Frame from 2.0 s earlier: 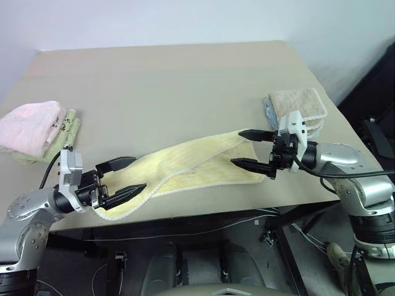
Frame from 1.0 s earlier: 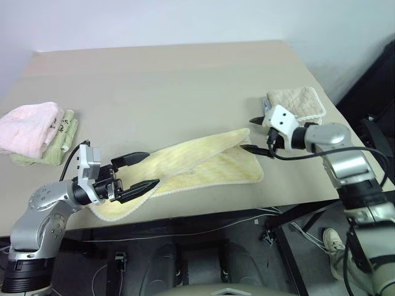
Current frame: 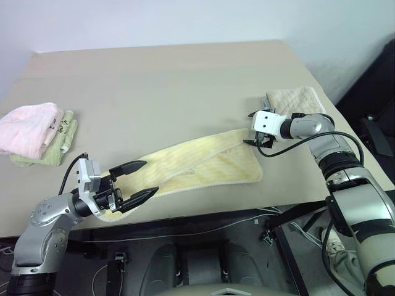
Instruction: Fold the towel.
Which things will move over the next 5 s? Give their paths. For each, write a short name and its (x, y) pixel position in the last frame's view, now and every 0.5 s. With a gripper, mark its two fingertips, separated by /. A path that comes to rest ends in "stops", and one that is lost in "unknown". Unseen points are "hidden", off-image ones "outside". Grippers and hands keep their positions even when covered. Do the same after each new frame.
yellow towel: (180, 171) (178, 172) (176, 172) (177, 171) (179, 162) (185, 136) (192, 120) (196, 109) stops
left gripper: (147, 162)/(159, 187) (147, 162)/(158, 188) (147, 162)/(159, 188) (149, 160)/(162, 186) (147, 168)/(158, 194) (142, 166)/(155, 193) (146, 158)/(159, 185) (160, 159)/(172, 185) (164, 160)/(174, 183) (161, 157)/(168, 174) (147, 146)/(150, 152)
right gripper: (248, 115)/(243, 141) (245, 116)/(242, 141) (243, 114)/(240, 140) (233, 117)/(233, 135) (234, 102)/(235, 105) (242, 52)/(242, 55) (248, 26)/(247, 28) (247, 3)/(246, 6) (247, 3)/(246, 6) (250, 5)/(249, 7) (254, 3)/(253, 6)

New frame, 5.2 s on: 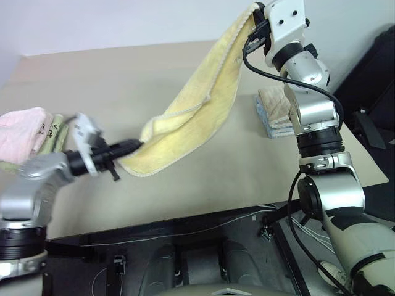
yellow towel: (196, 108) (179, 104) (166, 93) (170, 122) (177, 158) (181, 173) (174, 151) (160, 102) (153, 76) (157, 111) (165, 143)
left gripper: (142, 142)/(143, 144) (113, 104)/(114, 107) (95, 80)/(96, 83) (86, 118)/(86, 120) (82, 170)/(83, 173) (83, 190)/(83, 192) (77, 138)/(77, 141) (64, 57)/(64, 60) (59, 34)/(59, 36) (71, 87)/(72, 89) (68, 136)/(69, 139)
right gripper: (256, 3)/(254, 6) (264, 35)/(263, 37) (268, 72)/(268, 74) (269, 125)/(269, 128) (272, 181)/(272, 184) (281, 202)/(280, 205) (281, 173)/(280, 176) (269, 99)/(268, 101) (259, 74)/(258, 77) (263, 117)/(262, 119) (263, 163)/(262, 166)

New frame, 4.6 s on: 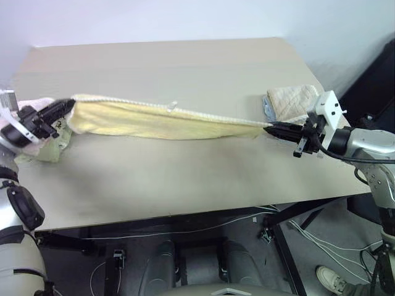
yellow towel: (159, 120) (167, 149) (167, 160) (168, 170) (165, 169) (161, 166) stops
left gripper: (74, 100)/(75, 102) (67, 146)/(67, 148) (69, 153)/(69, 155) (71, 160)/(71, 161) (73, 154)/(73, 156) (73, 151)/(76, 153) (73, 144)/(78, 148) (67, 140)/(73, 148) (67, 146)/(75, 156) (71, 151)/(80, 162) (72, 154)/(82, 165)
right gripper: (264, 126)/(264, 128) (262, 173)/(262, 175) (268, 179)/(268, 182) (275, 186)/(274, 188) (263, 165)/(262, 167) (259, 147)/(254, 157) (263, 146)/(254, 162) (257, 144)/(244, 156) (241, 145)/(231, 154) (237, 147)/(231, 153) (242, 144)/(239, 147)

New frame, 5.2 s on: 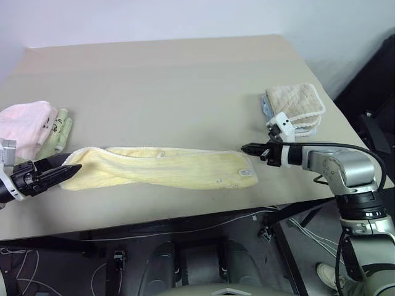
left gripper: (72, 154)/(83, 165) (73, 156)/(85, 168) (73, 158)/(85, 170) (76, 157)/(86, 169) (80, 154)/(90, 165) (83, 150)/(94, 158) (91, 150)/(94, 153) (90, 147)/(91, 149) (90, 144)/(91, 146) (86, 137)/(91, 140) (89, 132)/(100, 139)
right gripper: (243, 147)/(241, 149) (238, 149)/(231, 157) (231, 151)/(230, 153) (240, 145)/(238, 146) (240, 142)/(239, 143) (240, 142)/(238, 144) (238, 141)/(237, 143) (242, 142)/(241, 144) (245, 139)/(244, 141) (250, 137)/(244, 142) (255, 147)/(244, 153)

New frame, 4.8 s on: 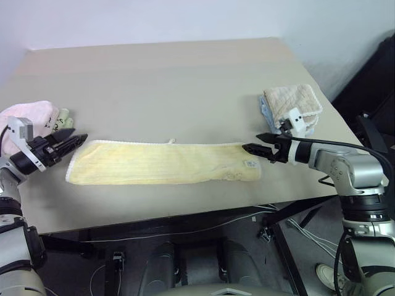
yellow towel: (164, 162) (164, 162) (165, 162) (166, 162) (168, 162) (175, 163) (178, 164) (169, 164) (162, 163) (159, 164) (158, 164)
left gripper: (76, 129)/(88, 134) (109, 136)/(117, 147) (141, 144)/(147, 160) (152, 149)/(157, 167) (158, 154)/(163, 174) (160, 152)/(166, 172) (158, 151)/(164, 170) (156, 152)/(162, 172) (158, 154)/(165, 175) (155, 155)/(163, 175) (153, 152)/(161, 172)
right gripper: (256, 136)/(242, 146) (255, 163)/(247, 163) (255, 190)/(252, 180) (254, 183)/(251, 171) (255, 176)/(252, 168) (263, 169)/(262, 167) (257, 160)/(256, 160) (218, 163)/(217, 165) (186, 176)/(185, 178) (186, 172)/(182, 185) (209, 166)/(202, 185)

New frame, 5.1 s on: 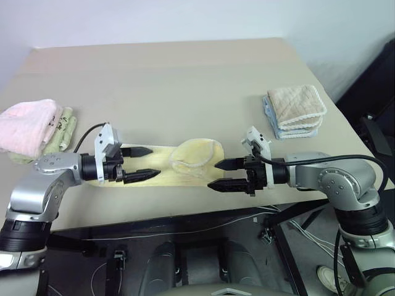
left gripper: (153, 151)/(161, 171) (167, 157)/(170, 178) (173, 160)/(176, 181) (174, 162)/(176, 182) (175, 163)/(177, 184) (176, 165)/(177, 187) (168, 165)/(168, 186) (159, 165)/(160, 184) (159, 140)/(161, 154) (181, 142)/(183, 147) (193, 160)/(193, 162)
right gripper: (214, 165)/(207, 185) (213, 162)/(202, 178) (203, 155)/(193, 170) (199, 155)/(189, 170) (195, 155)/(184, 171) (190, 155)/(178, 171) (187, 153)/(175, 168) (184, 151)/(171, 166) (185, 147)/(178, 154) (197, 134)/(196, 135) (200, 141)/(199, 142)

